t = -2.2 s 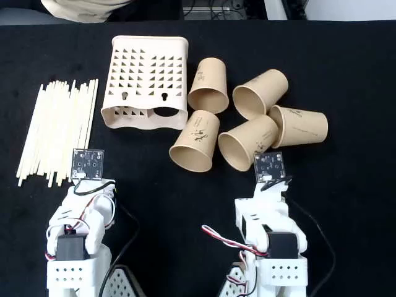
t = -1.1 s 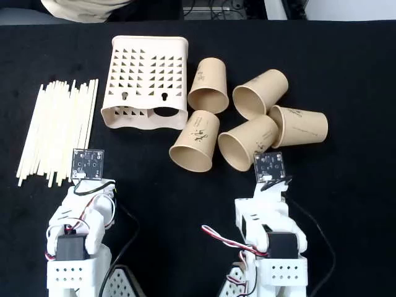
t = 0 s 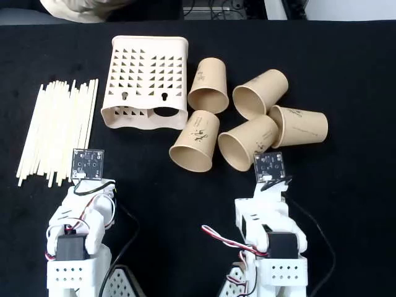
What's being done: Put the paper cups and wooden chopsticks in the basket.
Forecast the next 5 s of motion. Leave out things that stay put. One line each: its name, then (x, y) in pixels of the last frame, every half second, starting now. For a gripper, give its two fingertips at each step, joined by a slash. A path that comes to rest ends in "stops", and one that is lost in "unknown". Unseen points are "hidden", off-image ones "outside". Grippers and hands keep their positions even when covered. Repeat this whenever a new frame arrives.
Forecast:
beige perforated basket: (146, 83) (146, 83) (146, 83) (146, 83) (146, 83) (146, 83) (146, 83) (147, 83) (153, 88) (155, 94) (151, 103)
brown paper cup: (196, 142) (196, 142) (196, 142) (196, 142) (196, 142) (196, 142) (196, 142) (196, 142) (203, 147) (208, 151) (207, 150)
brown paper cup: (247, 142) (247, 142) (247, 142) (247, 142) (247, 142) (247, 142) (247, 142) (247, 142) (252, 146) (255, 149) (254, 148)
left gripper: (92, 179)/(97, 179) (92, 179)/(97, 179) (92, 179)/(97, 179) (83, 165)/(93, 159) (82, 140)/(102, 135) (91, 123)/(117, 123) (99, 114)/(126, 115) (105, 112)/(121, 114) (112, 112)/(121, 114) (111, 111)/(118, 112) (103, 111)/(111, 112)

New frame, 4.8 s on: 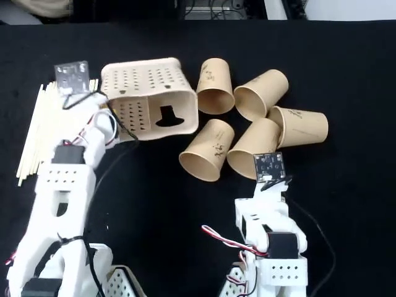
beige perforated basket: (150, 99) (152, 109) (154, 118) (153, 123) (149, 122) stops
brown paper cup: (207, 150) (207, 150) (207, 150) (207, 150) (207, 150) (207, 150) (207, 150) (207, 150) (204, 150) (212, 156) (218, 144)
left gripper: (103, 109)/(111, 110) (103, 115)/(111, 116) (103, 122)/(111, 121) (99, 124)/(115, 122) (90, 119)/(123, 115) (34, 142)/(85, 131) (34, 164)/(73, 154) (45, 171)/(78, 163) (50, 174)/(80, 165) (53, 174)/(81, 166) (52, 172)/(80, 163)
right gripper: (257, 183)/(262, 183) (257, 183)/(262, 183) (257, 183)/(262, 183) (257, 183)/(262, 183) (257, 183)/(262, 183) (256, 180)/(261, 179) (237, 180)/(249, 162) (213, 169)/(225, 146) (209, 156)/(216, 144) (223, 153)/(228, 148) (243, 137)/(249, 133)

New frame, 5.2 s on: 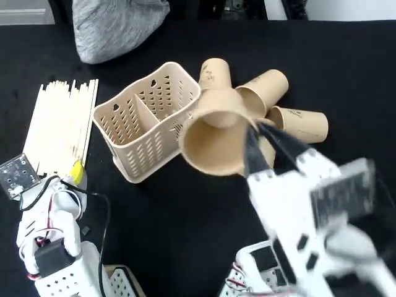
brown paper cup: (218, 134) (181, 103) (162, 91) (167, 99) stops
brown paper cup: (255, 149) (255, 149) (255, 149) (255, 149) (255, 149) (255, 149) (253, 152) (248, 154) (230, 137) (192, 101) (178, 74)
right gripper: (250, 126)/(257, 123) (205, 89)/(212, 85) (178, 72)/(185, 67) (187, 81)/(199, 73) (211, 100)/(227, 84) (236, 137)/(249, 119) (253, 157)/(263, 143) (257, 148)/(264, 143) (249, 123)/(256, 118) (211, 83)/(220, 78) (194, 60)/(201, 57)

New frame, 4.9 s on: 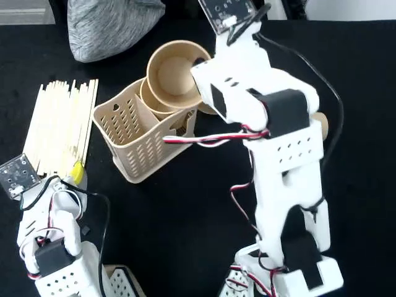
brown paper cup: (180, 75) (169, 82) (166, 92) stops
brown paper cup: hidden (260, 95) hidden hidden (260, 95) (260, 95) (262, 89) (247, 82) (198, 88) (167, 86) (166, 84)
right gripper: (197, 61)/(204, 58) (185, 68)/(192, 64) (182, 75)/(194, 66) (213, 79)/(230, 63) (249, 89)/(269, 68) (258, 96)/(275, 80) (266, 85)/(275, 79) (258, 72)/(266, 68) (214, 74)/(223, 69) (185, 71)/(195, 66) (184, 67)/(196, 59)

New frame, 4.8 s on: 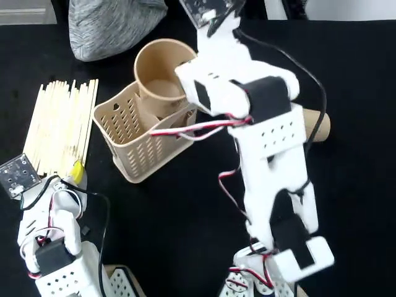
brown paper cup: (166, 78) (166, 92) stops
brown paper cup: hidden (215, 87) (215, 87) (213, 87) (210, 81) (209, 79) (209, 79) (218, 82) (235, 86) (215, 80) (176, 73)
right gripper: (182, 66)/(191, 61) (187, 68)/(204, 56) (228, 65)/(245, 47) (216, 89)/(233, 64) (213, 89)/(231, 68) (216, 90)/(233, 73) (214, 90)/(226, 79) (225, 87)/(233, 80) (246, 84)/(253, 79) (234, 70)/(242, 65) (196, 59)/(204, 55)

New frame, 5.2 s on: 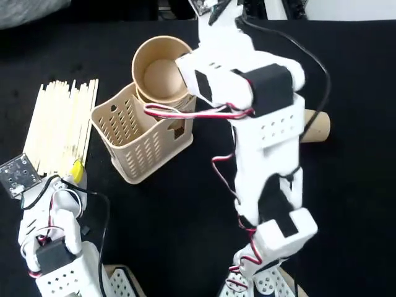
brown paper cup: (164, 73) (164, 89) stops
brown paper cup: (299, 124) (299, 124) (299, 124) (299, 124) (299, 124) (301, 125) (303, 123) (289, 109) (246, 71) (180, 68) (161, 77)
right gripper: (183, 58)/(190, 54) (174, 69)/(190, 58) (214, 81)/(231, 68) (257, 94)/(275, 78) (284, 102)/(303, 85) (285, 105)/(305, 88) (295, 112)/(310, 99) (295, 104)/(303, 98) (264, 65)/(272, 61) (198, 56)/(207, 52) (178, 67)/(186, 62)

